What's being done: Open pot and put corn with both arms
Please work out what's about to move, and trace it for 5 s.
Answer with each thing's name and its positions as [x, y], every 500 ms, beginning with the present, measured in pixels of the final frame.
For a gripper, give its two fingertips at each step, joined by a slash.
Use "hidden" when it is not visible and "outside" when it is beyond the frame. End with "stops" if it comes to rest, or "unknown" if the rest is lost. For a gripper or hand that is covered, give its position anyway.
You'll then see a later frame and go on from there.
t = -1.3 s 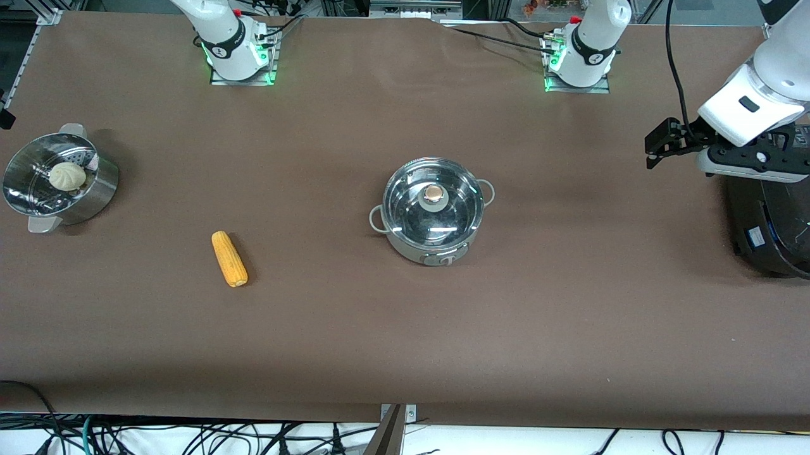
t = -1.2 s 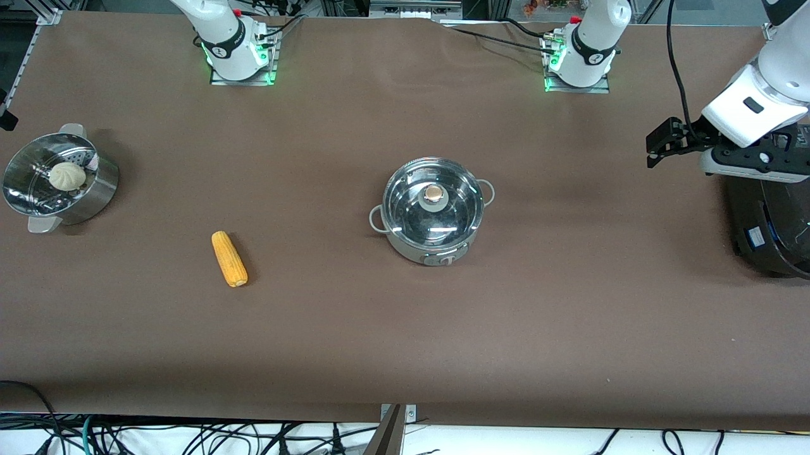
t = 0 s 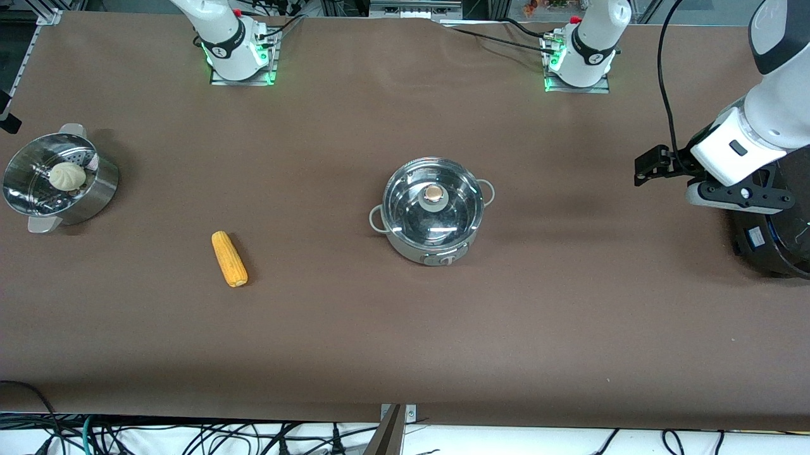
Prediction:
yellow corn cob: [229, 259] [229, 259] [229, 259] [229, 259] [229, 259] [231, 259] [235, 257] [239, 256] [232, 253] [248, 230] [325, 216]
glass pot lid with knob: [433, 202] [433, 202] [433, 202] [433, 202] [433, 202] [456, 203] [511, 204] [567, 205] [608, 225] [605, 238] [591, 241]
robot's left gripper: [637, 181]/[687, 187] [575, 169]/[624, 173] [443, 165]/[486, 161] [415, 201]/[454, 198] [416, 203]/[452, 200] [424, 197]/[444, 197] [426, 197]/[447, 197] [521, 196]/[544, 196] [628, 232]/[650, 234] [595, 238]/[613, 241] [610, 229]/[642, 234]
robot's right gripper: outside/[15, 128] outside/[16, 129] outside/[16, 129] outside/[16, 129] outside/[27, 136] [102, 264]/[147, 262] [204, 279]/[240, 273] [220, 264]/[252, 255] [223, 256]/[243, 249] [212, 232]/[226, 228] [332, 203]/[346, 203]

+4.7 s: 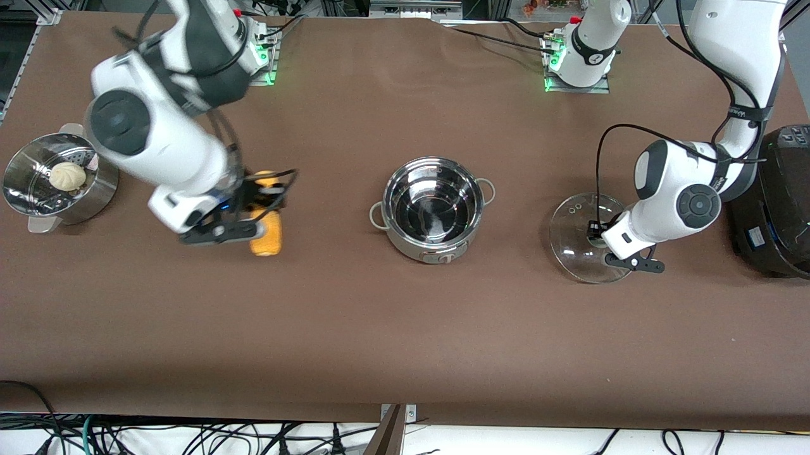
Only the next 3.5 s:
yellow corn cob: [265, 214] [374, 218] [413, 216] [424, 214] stops
robot's left gripper: [593, 236]/[611, 239] [627, 212]/[673, 219] [655, 178]/[709, 187] [689, 163]/[745, 167] [665, 167]/[715, 170] stops
robot's right gripper: [259, 212]/[274, 210] [381, 209]/[395, 210] [413, 207]/[426, 207] [414, 203]/[437, 204] [346, 231]/[387, 230] [181, 255]/[226, 262] [24, 193]/[79, 200] [5, 176]/[61, 177]

